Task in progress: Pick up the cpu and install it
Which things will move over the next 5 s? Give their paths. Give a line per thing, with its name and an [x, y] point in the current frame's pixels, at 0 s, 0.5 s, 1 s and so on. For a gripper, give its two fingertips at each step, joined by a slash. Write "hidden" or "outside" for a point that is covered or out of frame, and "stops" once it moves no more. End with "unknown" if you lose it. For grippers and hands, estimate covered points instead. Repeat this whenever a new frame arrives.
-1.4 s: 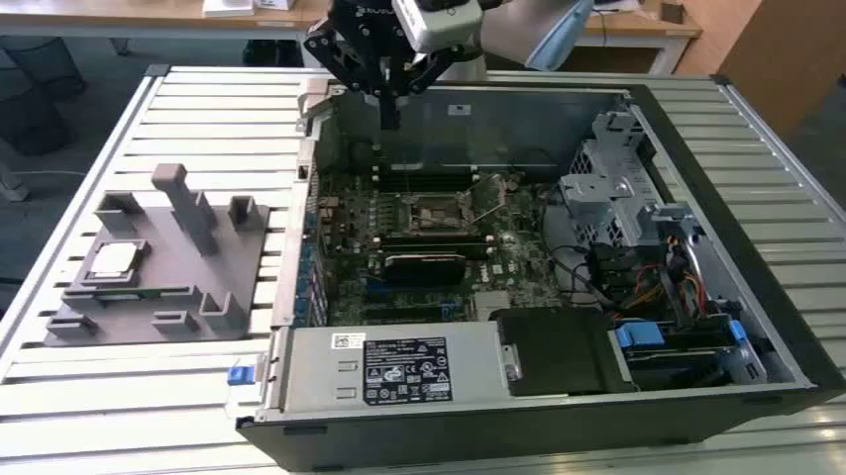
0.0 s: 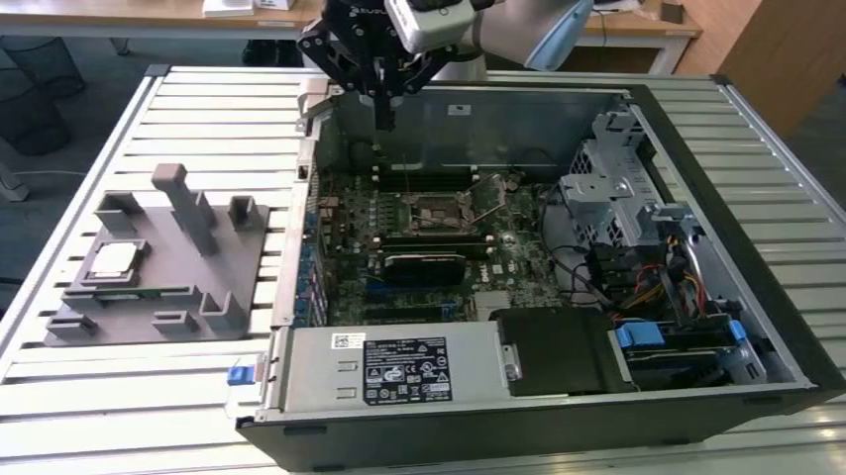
gripper: [385, 134]/[384, 134] [383, 134]/[383, 134] [381, 135]/[380, 135] [380, 135]/[379, 135] [378, 136]/[377, 136] [377, 136]/[376, 136] [375, 137]/[374, 136] [372, 137]/[372, 137] [369, 137]/[368, 137] [365, 138]/[364, 138] [362, 138]/[361, 138]

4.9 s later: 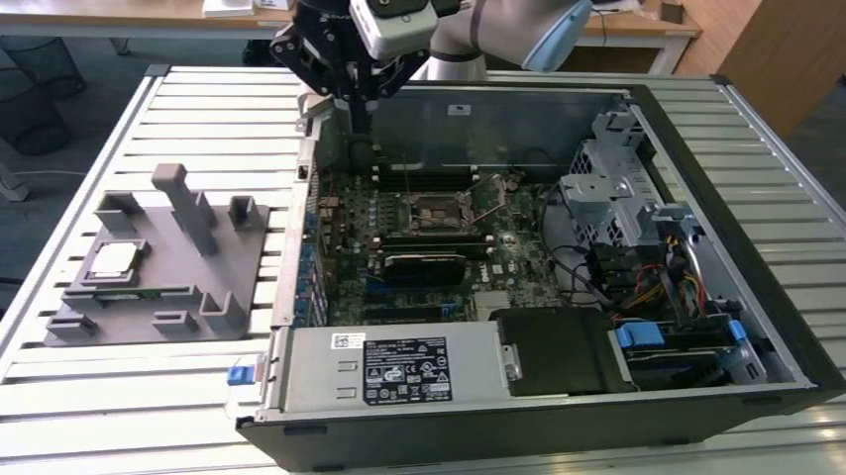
gripper: [362, 138]/[362, 138] [359, 138]/[358, 138] [355, 138]/[355, 138] [352, 139]/[351, 139] [348, 139]/[347, 139] [343, 140]/[343, 140] [338, 140]/[337, 140] [329, 141]/[329, 141] [316, 141]/[315, 141] [296, 143]/[295, 143] [287, 143]/[287, 143]

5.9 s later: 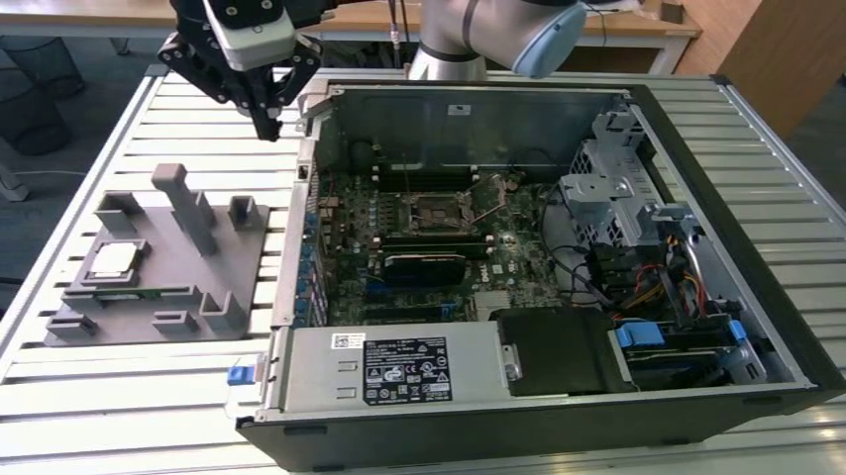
gripper: [273, 145]/[273, 145] [266, 145]/[265, 145] [259, 146]/[259, 146] [254, 147]/[253, 147] [248, 148]/[248, 148] [242, 149]/[242, 149] [233, 150]/[232, 150] [218, 151]/[217, 151] [203, 155]/[202, 154] [190, 156]/[189, 156] [180, 157]/[179, 157]

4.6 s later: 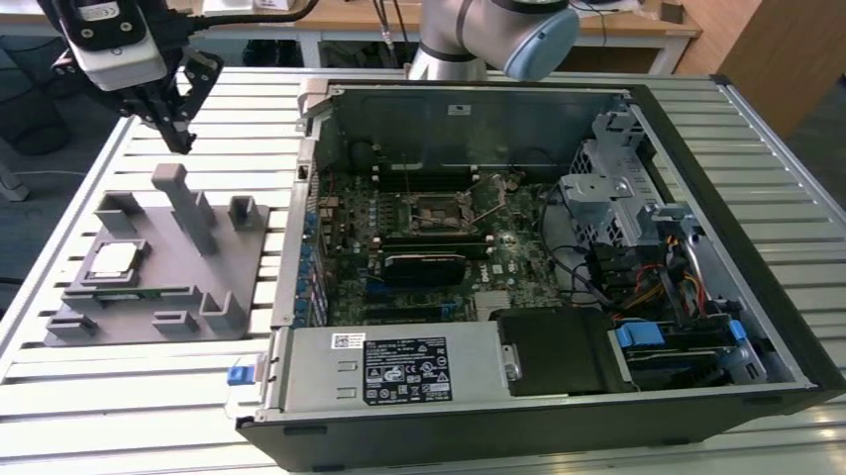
gripper: [188, 156]/[187, 156] [179, 158]/[178, 158] [172, 159]/[171, 159] [164, 160]/[163, 160] [148, 163]/[148, 163] [140, 164]/[140, 164] [131, 166]/[131, 166] [122, 169]/[121, 168] [109, 173]/[108, 173] [91, 177]/[90, 177] [72, 182]/[71, 182]

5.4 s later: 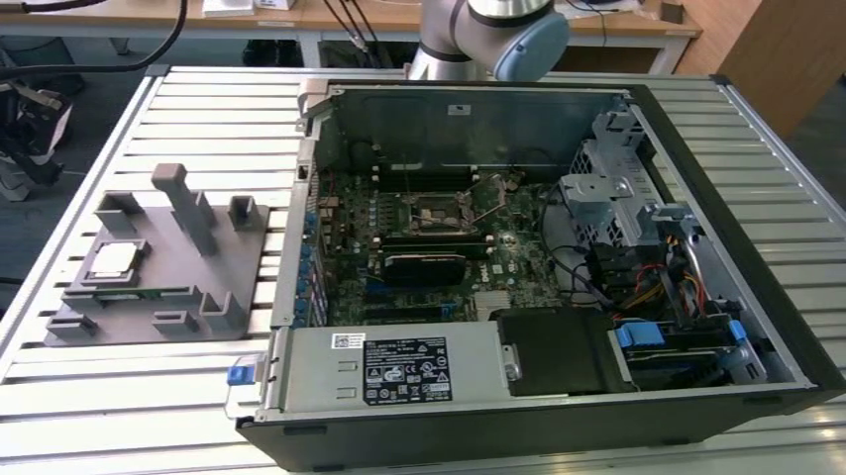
gripper: [59, 187]/[58, 187] [57, 190]/[57, 190] [57, 190]/[56, 190] [58, 191]/[57, 191] [60, 193]/[59, 193] [62, 196]/[62, 196] [64, 199]/[63, 199] [65, 201]/[64, 201] stops

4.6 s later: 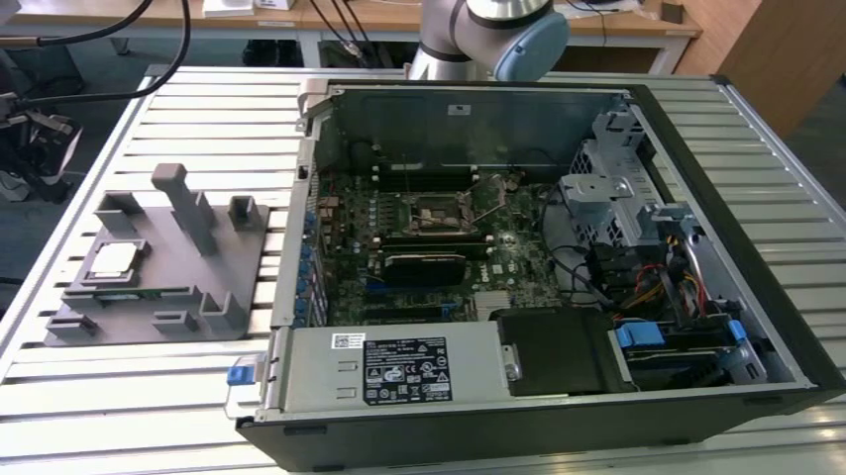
gripper: [67, 204]/[67, 204] [69, 205]/[68, 205] [70, 207]/[70, 207] [71, 208]/[70, 208] [73, 210]/[72, 210] [73, 210]/[73, 210] [75, 212]/[74, 212] [76, 213]/[75, 213] [78, 215]/[77, 215] [88, 227]/[87, 227] [88, 227]/[87, 227]

